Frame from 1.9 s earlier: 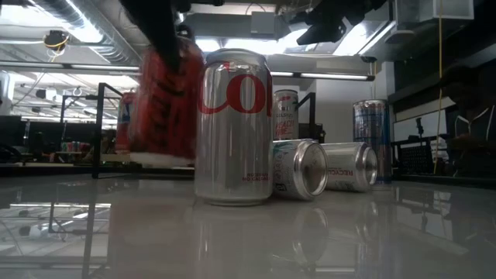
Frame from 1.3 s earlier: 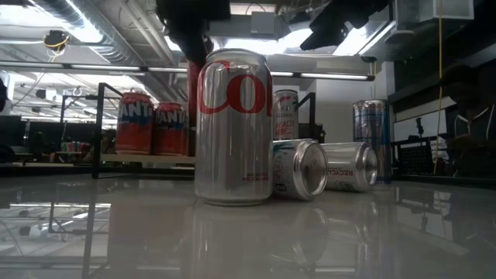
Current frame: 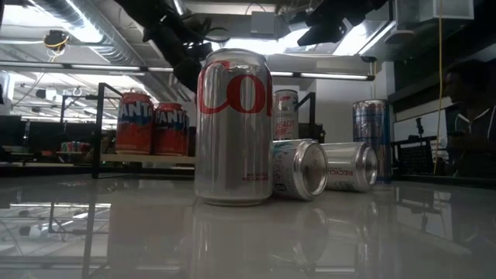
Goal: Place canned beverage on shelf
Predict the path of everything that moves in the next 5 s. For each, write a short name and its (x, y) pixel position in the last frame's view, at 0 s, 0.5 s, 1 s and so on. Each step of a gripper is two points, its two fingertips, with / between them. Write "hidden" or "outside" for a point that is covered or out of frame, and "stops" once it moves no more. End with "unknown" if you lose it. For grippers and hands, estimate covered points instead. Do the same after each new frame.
robot's left gripper: (212, 100)/(210, 99) (218, 109)/(217, 108) (212, 120)/(211, 118) (208, 122)/(206, 120) (208, 123)/(207, 120) (208, 123)/(207, 120) (208, 122)/(207, 119) (218, 103)/(218, 101) (190, 82)/(192, 65) (105, 65)/(119, 50) outside/(35, 66)

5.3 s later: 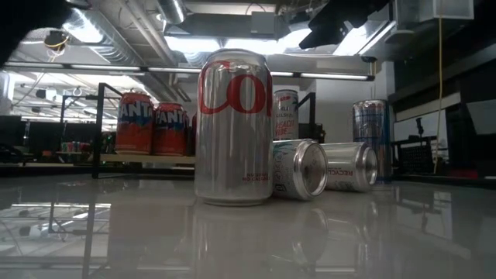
red Coca-Cola Zero can: hidden hidden hidden hidden hidden (86, 104) (161, 56) (191, 41) (211, 29) (222, 27) (224, 28)
robot's left gripper: outside outside outside outside outside (95, 130)/(119, 106) (168, 77)/(192, 65) (192, 58)/(216, 52) (213, 48)/(235, 42) (227, 49)/(248, 42) (226, 50)/(249, 44)
robot's right gripper: (308, 28)/(301, 47) (308, 28)/(301, 47) (309, 25)/(301, 46) (313, 17)/(301, 43) (311, 15)/(300, 41) outside/(280, 24) outside/(246, 26) outside/(236, 27) outside/(233, 23) outside/(232, 25) outside/(229, 25)

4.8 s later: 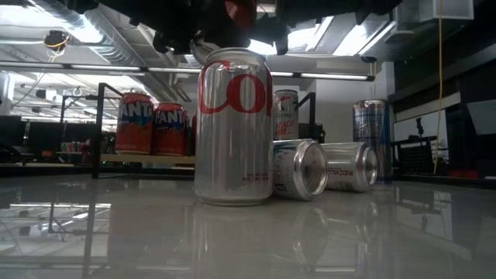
red Coca-Cola Zero can: (224, 28) (223, 27) (260, 16) hidden hidden (422, 4) (418, 24) (415, 65) (412, 89) (410, 109) (409, 112)
robot's left gripper: (227, 50)/(249, 44) (229, 46)/(252, 37) (233, 44)/(255, 32) (244, 40)/(263, 24) (248, 37)/(266, 13) outside outside outside outside outside outside
robot's right gripper: outside/(229, 26) outside/(229, 22) outside/(265, 2) outside outside outside outside outside/(312, 7) outside/(307, 38) outside/(304, 58) outside

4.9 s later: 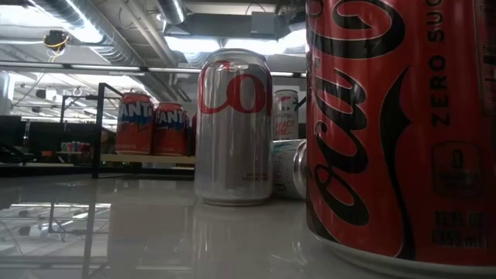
red Coca-Cola Zero can: (409, 112) (409, 112) (409, 112) (409, 112) (409, 112) (409, 112) (409, 112) (408, 112) (408, 112) (408, 112) (402, 75)
robot's left gripper: outside outside outside outside outside outside (432, 2)/outside (406, 35)/outside (406, 34)/outside (410, 28)/outside (405, 30)/outside

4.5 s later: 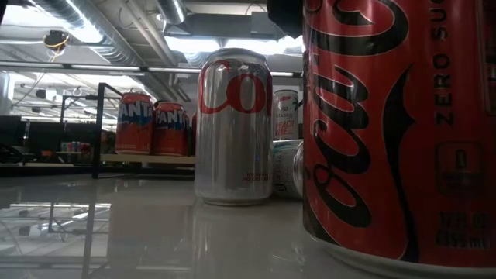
red Coca-Cola Zero can: (408, 112) (402, 75) (397, 37) (391, 0) (273, 20) hidden hidden hidden hidden (205, 128) (204, 128)
robot's left gripper: (410, 28)/outside (405, 30)/outside (418, 3)/outside outside (271, 13)/outside (248, 77)/(255, 70) (235, 101)/(243, 98) (222, 112)/(230, 111) (214, 116)/(221, 115) (207, 112)/(215, 112) (201, 114)/(209, 115)
robot's right gripper: outside outside outside outside outside outside outside outside (306, 15)/(296, 33) (296, 39)/(290, 53) (296, 39)/(290, 53)

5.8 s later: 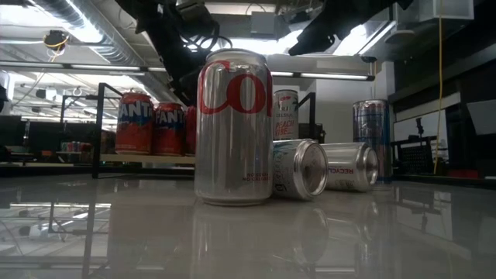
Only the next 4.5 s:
robot's left gripper: (199, 113)/(207, 116) (199, 113)/(208, 116) (200, 112)/(210, 114) (216, 87)/(229, 85) (203, 104)/(217, 101) (199, 115)/(214, 114) (202, 114)/(218, 112) (226, 99)/(236, 85) (251, 60)/(260, 31) (244, 51)/(259, 20)
robot's right gripper: (296, 39)/(290, 53) (296, 39)/(290, 53) (296, 39)/(290, 53) (297, 40)/(290, 54) (297, 40)/(290, 54) (297, 40)/(290, 54) (297, 40)/(290, 54) outside/(312, 25) outside outside

